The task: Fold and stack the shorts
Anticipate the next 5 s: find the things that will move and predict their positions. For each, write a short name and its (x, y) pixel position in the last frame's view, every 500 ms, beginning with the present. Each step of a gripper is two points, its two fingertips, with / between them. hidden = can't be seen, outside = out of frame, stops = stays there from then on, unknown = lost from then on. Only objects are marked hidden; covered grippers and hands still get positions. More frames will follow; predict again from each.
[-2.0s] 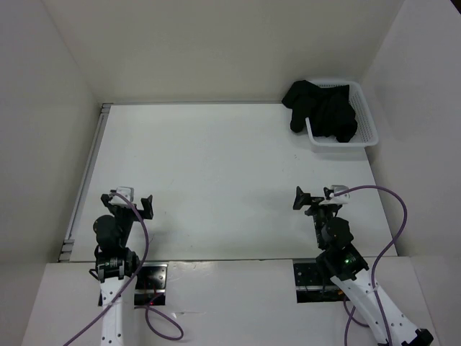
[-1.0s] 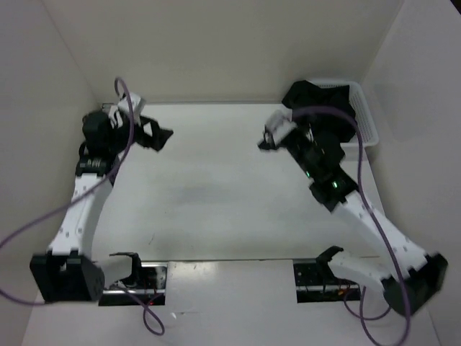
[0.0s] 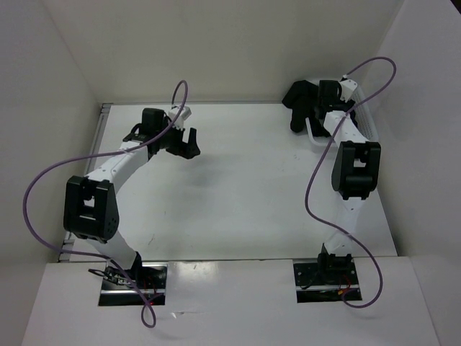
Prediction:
black shorts: (321, 110) (321, 110) (321, 109) (320, 108) (315, 101) (306, 71) (254, 74) (196, 151) stops
robot's left gripper: (183, 145)/(200, 152) (185, 146)/(202, 153) (186, 146)/(203, 152) (185, 147)/(202, 154) (183, 147)/(200, 156) (180, 145)/(198, 155) (164, 144)/(184, 153) (128, 131)/(152, 136) (167, 172)/(184, 179) (178, 192)/(190, 199) (186, 193)/(186, 193)
robot's right gripper: (326, 108)/(340, 117) (332, 114)/(347, 125) (334, 123)/(334, 123) (328, 120)/(328, 120) (323, 105)/(323, 105) (332, 59)/(332, 59) outside (219, 112)/(241, 117) (238, 135)/(259, 129) (212, 141)/(229, 130) (210, 138)/(227, 127)

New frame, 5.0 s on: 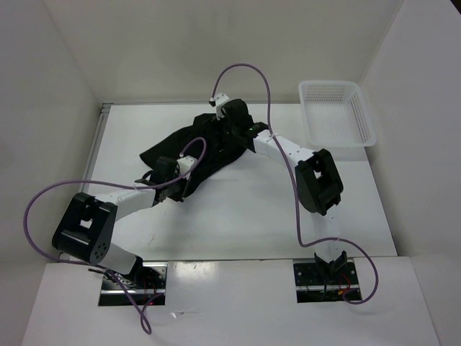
black shorts: (196, 154) (193, 156) (194, 155) (194, 155) (193, 147) (201, 135) (189, 122) (198, 141) (240, 172) (240, 172) (235, 165)
robot's left gripper: (186, 194)/(186, 194) (174, 187)/(174, 187) (175, 192)/(175, 192) (174, 193)/(174, 193) (131, 152)/(131, 152) (98, 110)/(98, 110) (47, 74)/(47, 74) (78, 75)/(78, 75) (162, 120)/(167, 121) (196, 148)/(208, 151) (203, 149)/(203, 149)
robot's right gripper: (210, 138)/(227, 127) (194, 152)/(207, 137) (189, 166)/(199, 153) (195, 161)/(195, 161) (234, 101)/(234, 101) (263, 94)/(263, 94) (285, 71)/(285, 71) (277, 83)/(277, 83) (255, 120)/(255, 120) stops

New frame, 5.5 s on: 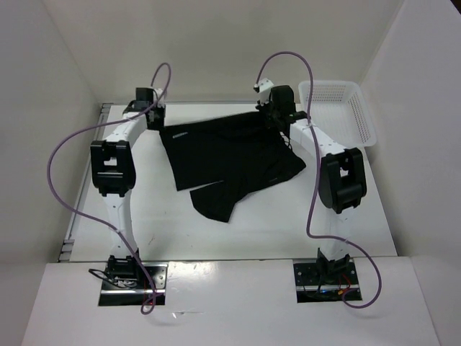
black shorts: (230, 159) (228, 150) stops
robot's left gripper: (164, 128)/(164, 128) (165, 102)/(179, 104) (197, 165)/(209, 170) (205, 186)/(217, 191) (211, 192)/(211, 192) (201, 168)/(201, 168) (203, 181)/(212, 183) (203, 196)/(213, 195) (213, 197)/(213, 197) (211, 176)/(211, 176) (186, 142)/(189, 141)
robot's right gripper: (266, 117)/(266, 117) (261, 107)/(281, 100) (275, 136)/(289, 129) (288, 160)/(304, 157) (287, 166)/(305, 165) (291, 164)/(291, 164) (290, 166)/(291, 165) (289, 166)/(291, 166) (289, 166)/(291, 166) (290, 167)/(290, 167) (286, 168)/(286, 168)

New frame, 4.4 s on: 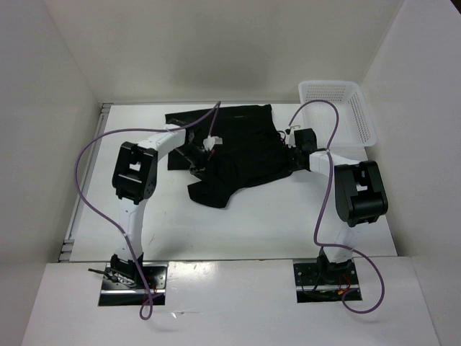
black shorts: (228, 149) (226, 148) (226, 148) (225, 149) (225, 149) (222, 170) (217, 186) (217, 187) (218, 186) (219, 174) (220, 163)
robot's left gripper: (214, 185)/(214, 185) (190, 143)/(191, 142) (176, 151)/(184, 151) (182, 187)/(193, 189) (188, 187)/(188, 187) (168, 208)/(168, 208) (154, 224)/(160, 225) (166, 160)/(171, 161) (183, 156)/(189, 157) (182, 135)/(191, 137) (165, 133)/(175, 135)
robot's right gripper: (290, 167)/(290, 167) (288, 168)/(288, 168) (285, 168)/(285, 168) (283, 169)/(289, 168) (284, 169)/(284, 169) (276, 195)/(276, 195) (275, 215)/(279, 196) (251, 159)/(252, 158) (258, 157)/(258, 157) (251, 128)/(251, 128) (249, 132)/(262, 127)

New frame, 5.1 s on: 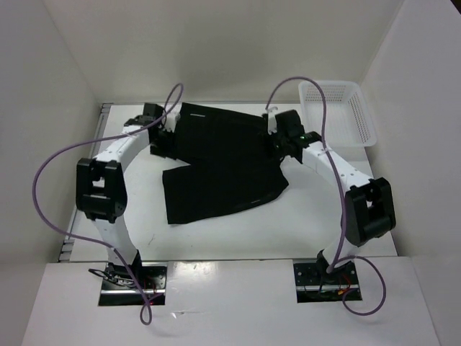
robot's left gripper: (166, 156)/(176, 158) (169, 167)/(180, 169) (165, 162)/(177, 164) (166, 165)/(173, 166) (165, 162)/(165, 162) (158, 161)/(169, 163) (158, 208)/(172, 217) (163, 211)/(177, 221) (171, 214)/(171, 214) stops
robot's right gripper: (264, 156)/(277, 151) (273, 187)/(287, 182) (274, 184)/(288, 180) (275, 188)/(288, 182) (279, 189)/(287, 185) (273, 188)/(287, 178) (281, 174)/(290, 158) (278, 195)/(280, 176) (278, 199)/(279, 181) (275, 200)/(273, 186) (277, 191)/(277, 191)

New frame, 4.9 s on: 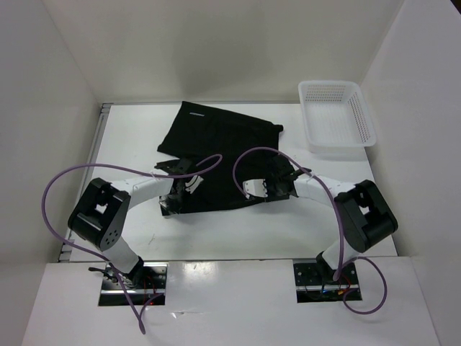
black shorts: (218, 161) (217, 150) (214, 140) (215, 131) (224, 133) (221, 133) (220, 133) (220, 133) (216, 139) (211, 149) (214, 177)
robot's left gripper: (171, 213)/(171, 213) (164, 179)/(164, 179) (159, 117)/(159, 117) (175, 81)/(175, 81) (189, 94)/(189, 94) (169, 94)/(186, 97) (139, 120)/(158, 119) (157, 122)/(175, 122) (165, 131)/(168, 131) (162, 146)/(162, 146) (148, 187)/(148, 187)
robot's right gripper: (277, 194)/(276, 188) (264, 176)/(264, 176) (259, 154)/(259, 154) (260, 134)/(260, 134) (267, 125)/(267, 125) (269, 116)/(288, 108) (259, 136)/(279, 129) (255, 152)/(274, 149) (255, 159)/(272, 158) (264, 161)/(264, 161) (274, 191)/(274, 191)

